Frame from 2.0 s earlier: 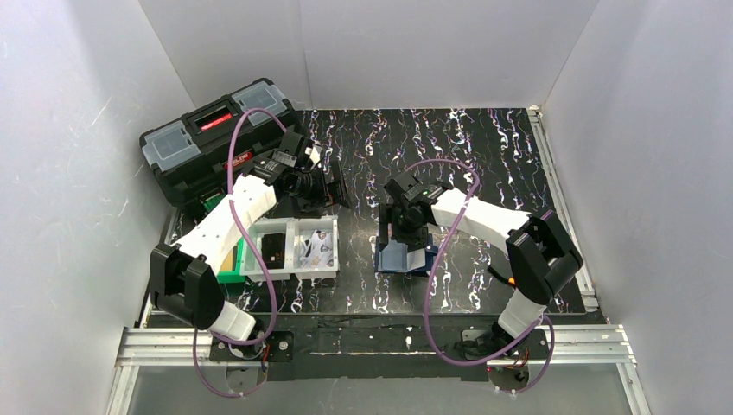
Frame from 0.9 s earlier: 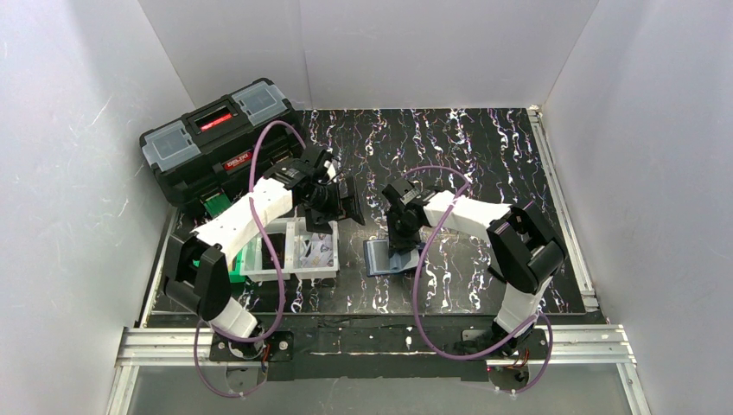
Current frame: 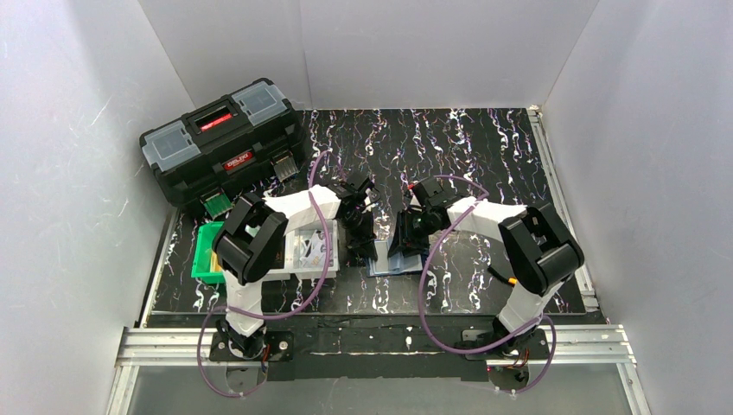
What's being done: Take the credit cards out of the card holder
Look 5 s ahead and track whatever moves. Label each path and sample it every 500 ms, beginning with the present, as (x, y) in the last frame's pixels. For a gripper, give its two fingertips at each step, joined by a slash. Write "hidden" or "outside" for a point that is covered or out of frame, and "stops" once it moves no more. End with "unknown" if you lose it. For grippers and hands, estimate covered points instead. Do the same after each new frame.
left gripper: (364, 259)/(376, 257) (366, 259)/(376, 257) (368, 258)/(379, 255) (384, 253)/(392, 251) (393, 248)/(401, 247) (391, 248)/(400, 248) (350, 229)/(363, 227) (346, 241)/(359, 239) (347, 242)/(360, 240) (357, 255)/(369, 253) (363, 260)/(375, 259)
right gripper: (389, 256)/(407, 255) (405, 256)/(417, 256) (408, 256)/(419, 256) (408, 254)/(419, 254) (410, 240)/(423, 240) (411, 243)/(426, 244) (385, 249)/(408, 246) (378, 249)/(403, 250) (377, 251)/(397, 251) (385, 259)/(397, 256) (388, 262)/(396, 259)

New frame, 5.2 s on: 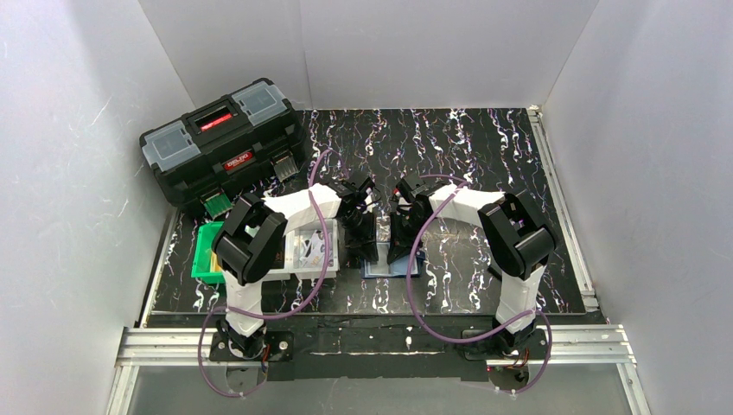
left gripper: (364, 260)/(377, 259) (362, 263)/(374, 260) (362, 263)/(375, 260) (363, 262)/(376, 260) (368, 258)/(379, 257) (373, 253)/(381, 253) (374, 251)/(381, 251) (377, 250)/(388, 250) (381, 251)/(396, 251) stops
right gripper: (388, 263)/(396, 259) (388, 263)/(396, 259) (388, 263)/(396, 259) (388, 262)/(396, 259) (387, 256)/(400, 256) (386, 250)/(403, 252) (399, 252)/(411, 251) (404, 259)/(413, 257) (404, 256)/(415, 254) stops

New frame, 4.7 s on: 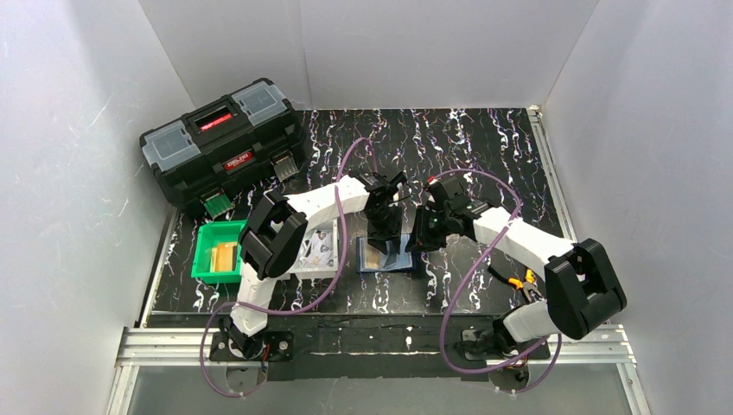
left gripper: (385, 252)/(399, 252) (386, 255)/(401, 252) (377, 241)/(394, 240) (368, 227)/(387, 228) (370, 234)/(387, 234) (376, 249)/(391, 248) (379, 255)/(391, 253) (380, 257)/(390, 255) (381, 258)/(388, 257) (379, 257)/(386, 256) (375, 257)/(382, 256)

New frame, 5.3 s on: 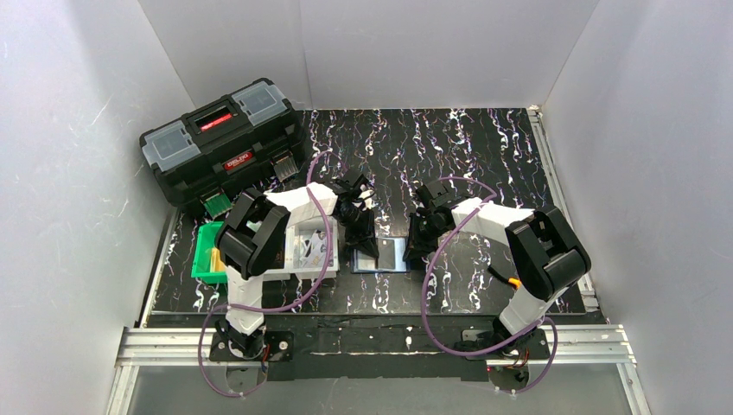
black credit card: (386, 253) (388, 253) (389, 253) (391, 253) (389, 253) (387, 253) (376, 249) (365, 245) (366, 237) (379, 214) (383, 204)
left gripper: (372, 257)/(379, 256) (373, 257)/(380, 255) (374, 257)/(382, 255) (376, 257)/(384, 256) (377, 257)/(384, 256) (373, 257)/(380, 256) (366, 253)/(372, 251) (357, 250)/(364, 246) (358, 240)/(364, 236) (371, 213)/(374, 210) (375, 204)/(378, 202)
right gripper: (404, 259)/(415, 257) (404, 259)/(415, 257) (404, 259)/(415, 257) (404, 259)/(415, 257) (404, 259)/(415, 257) (404, 259)/(415, 257) (404, 257)/(415, 255) (403, 254)/(415, 254) (388, 228)/(417, 233) (389, 204)/(402, 217) (383, 202)/(389, 208)

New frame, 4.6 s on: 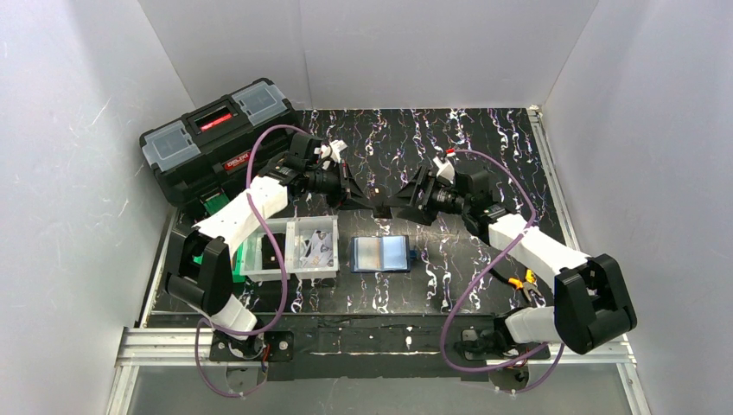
black credit card: (381, 211) (384, 203) (381, 204) (375, 209) (372, 211) hidden hidden (271, 248) stops
left gripper: (373, 209)/(376, 206) (376, 203)/(378, 201) (379, 204)/(382, 194) (371, 206)/(375, 201) (328, 213)/(338, 210) (273, 225)/(287, 223) (269, 233)/(281, 232) (271, 238)/(287, 237) (276, 225)/(305, 221) (297, 221)/(330, 213) (308, 225)/(339, 214)
right gripper: (389, 201)/(400, 214) (382, 202)/(388, 207) (381, 200)/(384, 206) (389, 195)/(387, 214) (393, 203)/(402, 224) (395, 221)/(419, 234) (397, 226)/(422, 238) (397, 227)/(423, 240) (389, 229)/(418, 238) (371, 241)/(401, 243) (361, 251)/(390, 250)

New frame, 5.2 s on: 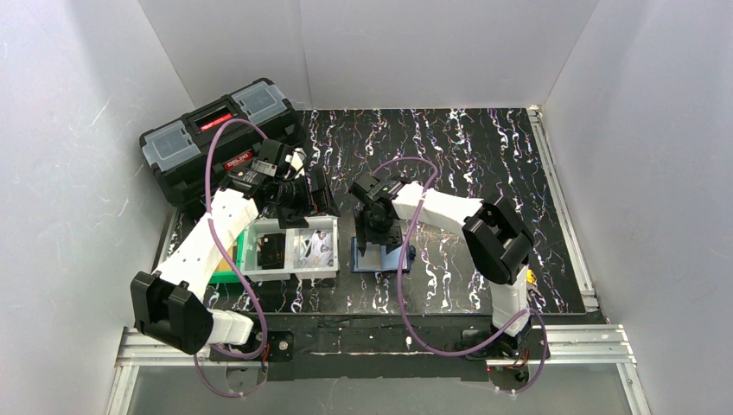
left gripper: (307, 226)/(338, 214) (307, 226)/(338, 214) (313, 230)/(344, 219) (336, 243)/(363, 240) (348, 251)/(365, 249) (352, 252)/(367, 250) (354, 253)/(367, 252) (356, 252)/(369, 251) (362, 248)/(372, 248) (374, 246)/(382, 246) (383, 248)/(391, 248)
right gripper: (361, 253)/(389, 252) (359, 251)/(382, 251) (380, 258)/(388, 254) (381, 259)/(390, 255) (383, 259)/(391, 255) (383, 259)/(391, 255) (383, 259)/(391, 255) (385, 257)/(394, 253) (386, 245)/(401, 245) (393, 244)/(410, 244) (400, 247)/(414, 248)

